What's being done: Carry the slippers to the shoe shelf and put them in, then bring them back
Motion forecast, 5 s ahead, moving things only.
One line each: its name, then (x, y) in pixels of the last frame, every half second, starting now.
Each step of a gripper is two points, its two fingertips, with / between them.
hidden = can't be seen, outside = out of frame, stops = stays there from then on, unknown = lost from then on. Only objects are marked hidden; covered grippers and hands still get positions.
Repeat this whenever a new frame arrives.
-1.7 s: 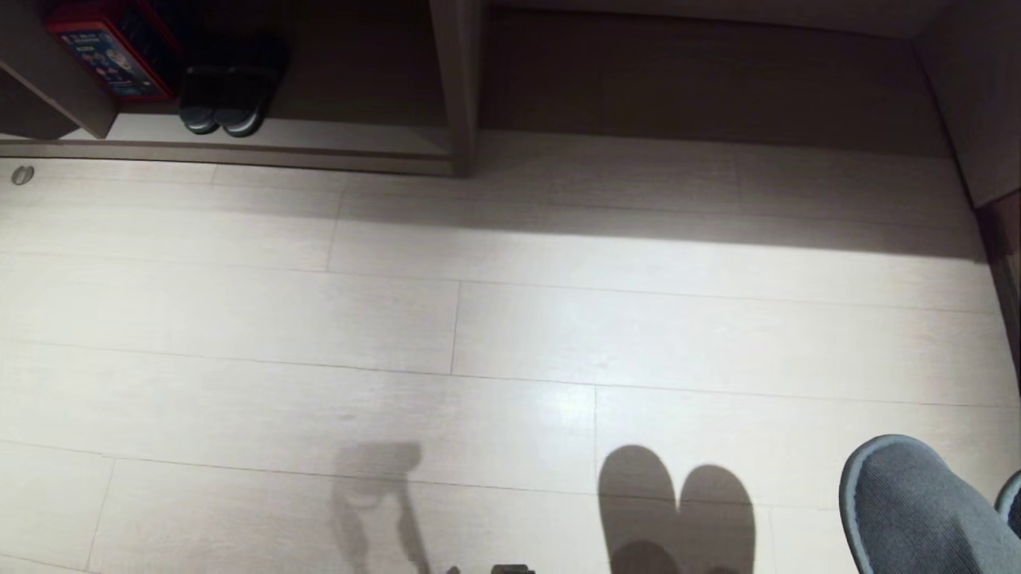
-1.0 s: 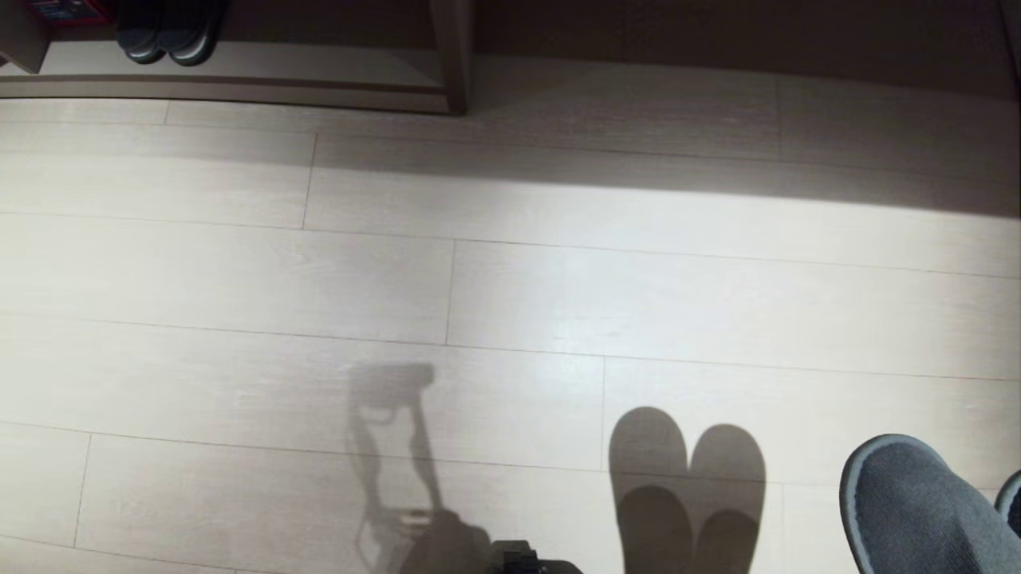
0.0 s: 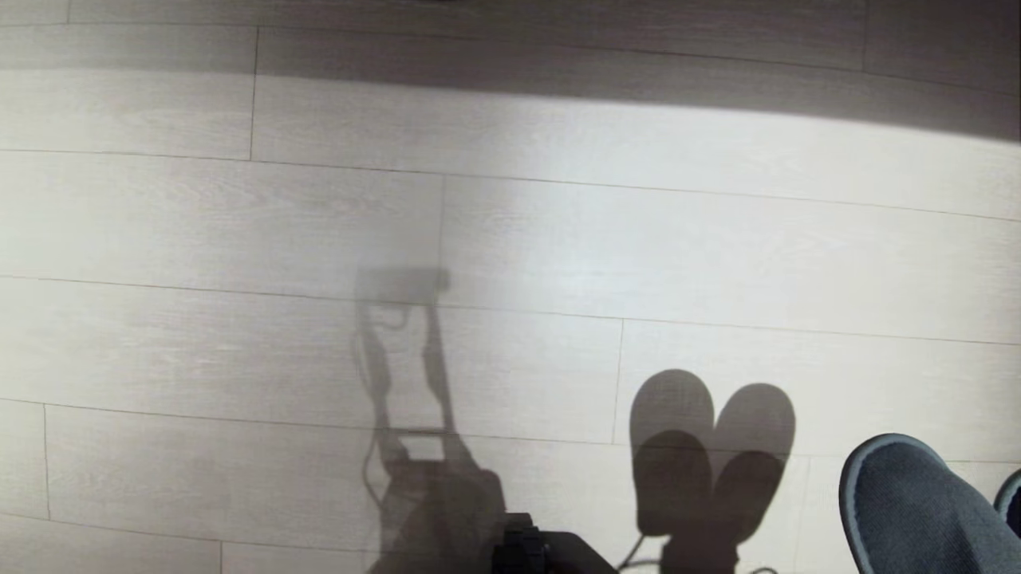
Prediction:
gray slipper: (930, 521) (930, 521) (953, 483) (909, 304) (825, 235) (766, 227) (746, 234) (735, 247) stops
gray slipper: (1011, 507) (1011, 507) (1015, 441) (991, 279) (917, 239) (853, 247) (839, 259) (835, 269) (826, 266) stops
robot's right gripper: outside outside outside (969, 286)/(973, 286) (856, 167)/(859, 167) (804, 229)/(807, 229) (770, 250)/(808, 248) (761, 275)/(824, 271) (767, 284)/(842, 278) (788, 302)/(849, 296) (886, 271)/(889, 270)

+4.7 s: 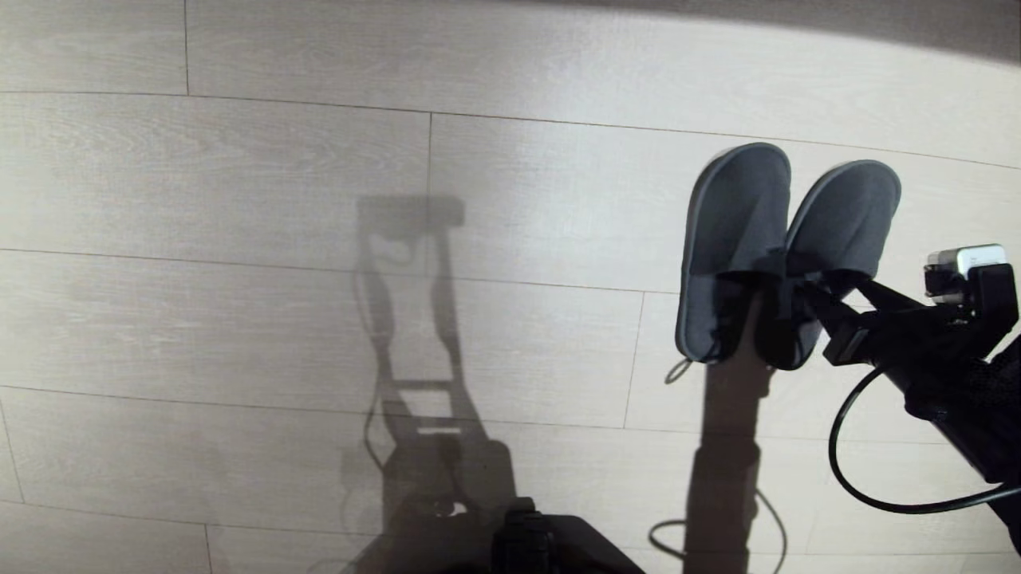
gray slipper: (732, 252) (732, 252) (732, 252) (732, 252) (732, 252) (711, 268) (687, 293) (670, 315) (656, 338) (645, 359) (636, 379)
gray slipper: (823, 263) (823, 263) (823, 263) (823, 263) (823, 263) (797, 278) (765, 300) (741, 321) (722, 342) (708, 364) (696, 384)
robot's right gripper: (811, 289)/(857, 284) (925, 269)/(928, 269) outside outside outside stops

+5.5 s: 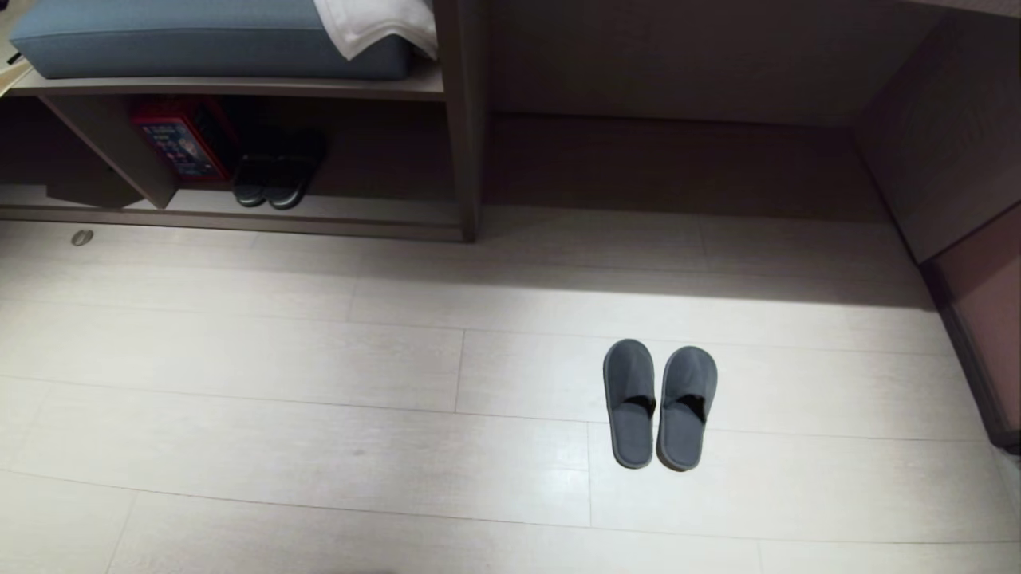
gray slipper: (630, 403) (624, 424) (621, 448) (617, 470) (616, 496) (617, 518) (621, 533) (656, 551) (700, 556) (741, 557) (776, 556)
gray slipper: (686, 408) (679, 429) (673, 453) (670, 475) (667, 499) (668, 522) (673, 538) (711, 553) (757, 558) (797, 559) (831, 557)

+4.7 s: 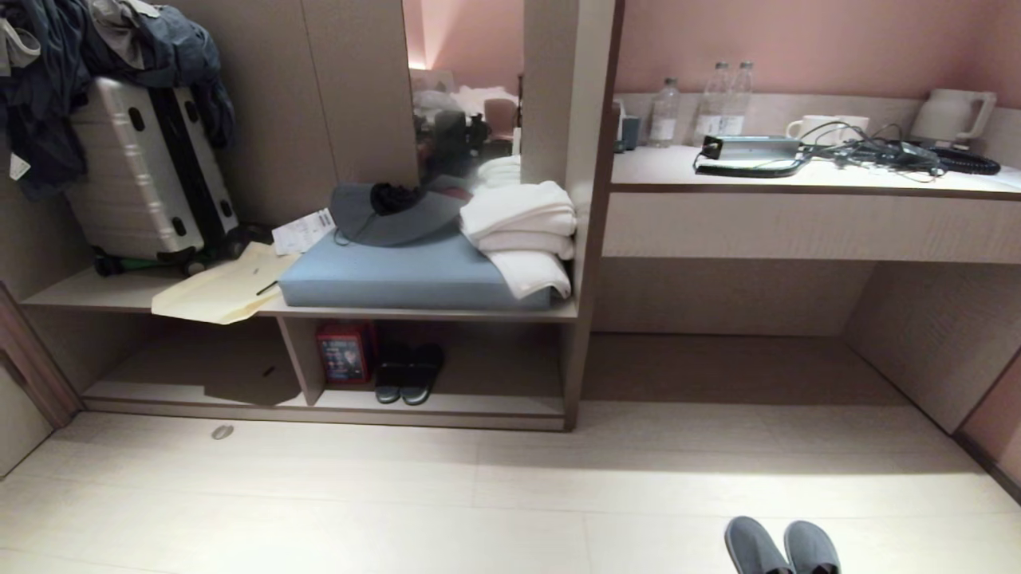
gray slipper: (759, 556) (784, 554) (777, 539) (759, 509) (742, 478) (725, 449) (709, 424) (705, 411) stops
gray slipper: (815, 558) (838, 555) (830, 542) (808, 512) (786, 482) (767, 452) (749, 427) (742, 414) stops

